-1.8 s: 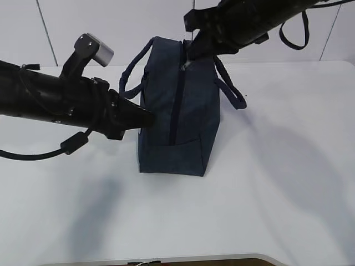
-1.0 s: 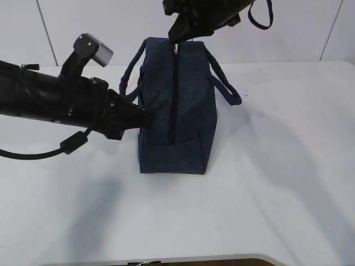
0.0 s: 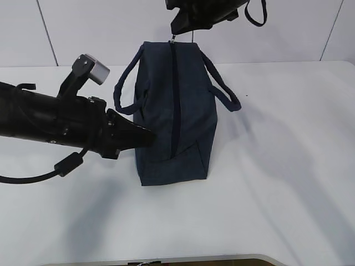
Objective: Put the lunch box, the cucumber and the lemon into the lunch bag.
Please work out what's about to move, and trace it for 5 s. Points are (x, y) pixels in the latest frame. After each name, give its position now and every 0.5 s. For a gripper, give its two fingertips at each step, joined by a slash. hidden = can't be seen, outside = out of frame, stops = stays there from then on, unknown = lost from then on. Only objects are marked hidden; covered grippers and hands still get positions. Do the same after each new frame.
navy blue lunch bag: (175, 112) (175, 113) (175, 113) (176, 116) (167, 110) (163, 108) (163, 111) (168, 120) (169, 127) stops
robot's left gripper: (162, 147)/(162, 147) (162, 146)/(162, 146) (162, 146)/(162, 146) (158, 144)/(158, 144) (128, 120)/(128, 120) (123, 114)/(123, 114) (115, 113)/(115, 113) (113, 113)/(113, 113) (113, 109)/(113, 109) stops
robot's right gripper: (177, 30)/(177, 30) (176, 27)/(176, 27) (173, 34)/(173, 34) (183, 49)/(183, 49) (198, 56)/(198, 56) (201, 46)/(201, 46) (214, 58)/(215, 58) (232, 74)/(233, 74) (236, 94)/(236, 94) (238, 87)/(239, 87) (242, 81)/(243, 81)

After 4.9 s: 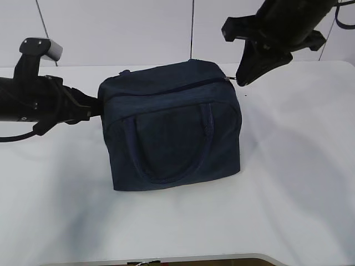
navy blue lunch bag: (171, 125) (169, 124) (169, 123) (168, 122) (168, 121) (168, 121) (170, 122) (178, 121) stops
robot's left gripper: (113, 109)/(113, 109) (111, 109)/(111, 109) (109, 109)/(109, 109) (109, 109)/(109, 109) (109, 110)/(109, 110) (109, 110)/(109, 110) (109, 110)/(109, 110) (110, 110)/(116, 113) (103, 73)/(113, 91) (170, 70)/(176, 95) (213, 77)/(218, 102)
robot's right gripper: (243, 80)/(243, 80) (240, 77)/(241, 77) (237, 68)/(238, 68) (236, 59)/(236, 59) (240, 57)/(240, 57) (240, 65)/(240, 65) (253, 67)/(254, 67) (260, 69)/(260, 69) (259, 74)/(259, 74) stops

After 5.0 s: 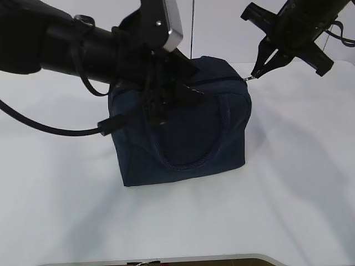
navy blue lunch bag: (180, 121) (179, 120) (179, 119) (181, 117) (177, 112) (170, 107) (166, 105) (162, 104) stops
robot's left gripper: (211, 76)/(216, 101) (215, 88)/(219, 105) (212, 97)/(213, 98) (209, 94)/(209, 95) (199, 84)/(200, 85) (189, 74)/(190, 74) (188, 72)/(188, 73) (187, 72)/(188, 72) (189, 73)/(189, 73) (189, 70)/(192, 79) (185, 37)/(193, 62)
robot's right gripper: (256, 74)/(257, 74) (255, 74)/(256, 74) (256, 73)/(257, 73) (268, 81)/(268, 81) (261, 100)/(261, 101) (243, 112)/(243, 112) (236, 107)/(236, 107) (233, 104)/(243, 106) (236, 107)/(245, 104) (246, 110)/(253, 105) (245, 109)/(255, 102)

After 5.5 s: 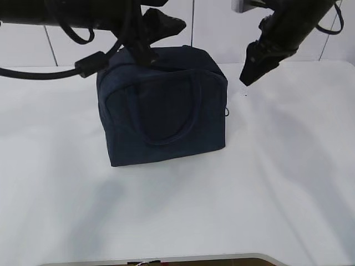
robot's left gripper: outside/(195, 24) (176, 24)/(190, 41) (90, 55)/(97, 75) (5, 28)/(17, 50) outside outside outside stops
robot's right gripper: (245, 83)/(257, 74) (248, 25)/(262, 15) (258, 0)/outside outside outside outside outside outside outside outside outside

